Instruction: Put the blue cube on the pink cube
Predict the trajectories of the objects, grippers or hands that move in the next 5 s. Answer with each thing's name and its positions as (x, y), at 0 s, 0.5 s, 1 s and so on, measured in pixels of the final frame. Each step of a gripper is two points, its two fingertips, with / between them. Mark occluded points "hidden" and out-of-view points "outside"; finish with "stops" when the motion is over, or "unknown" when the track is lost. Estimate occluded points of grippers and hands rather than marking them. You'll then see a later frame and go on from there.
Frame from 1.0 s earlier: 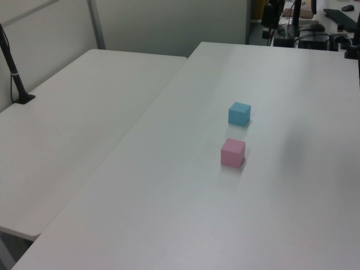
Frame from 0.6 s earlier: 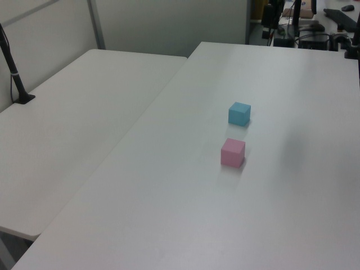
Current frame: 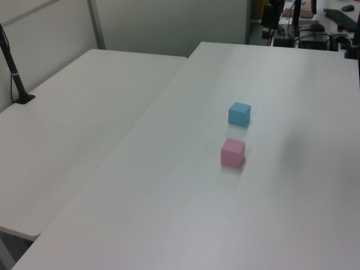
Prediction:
blue cube: (240, 114) (240, 114) (240, 114) (240, 114) (240, 114) (240, 114) (236, 112) (234, 124) (234, 133) (234, 137) (234, 138)
gripper: (273, 29)/(265, 39) (272, 35)/(268, 45) (263, 64)/(258, 75) (249, 92)/(240, 103) (246, 104)/(236, 116) (247, 103)/(239, 116) (242, 111)/(236, 119) (241, 116)/(236, 125) (242, 131)/(236, 141) (242, 131)/(235, 142) (240, 124)/(228, 140)

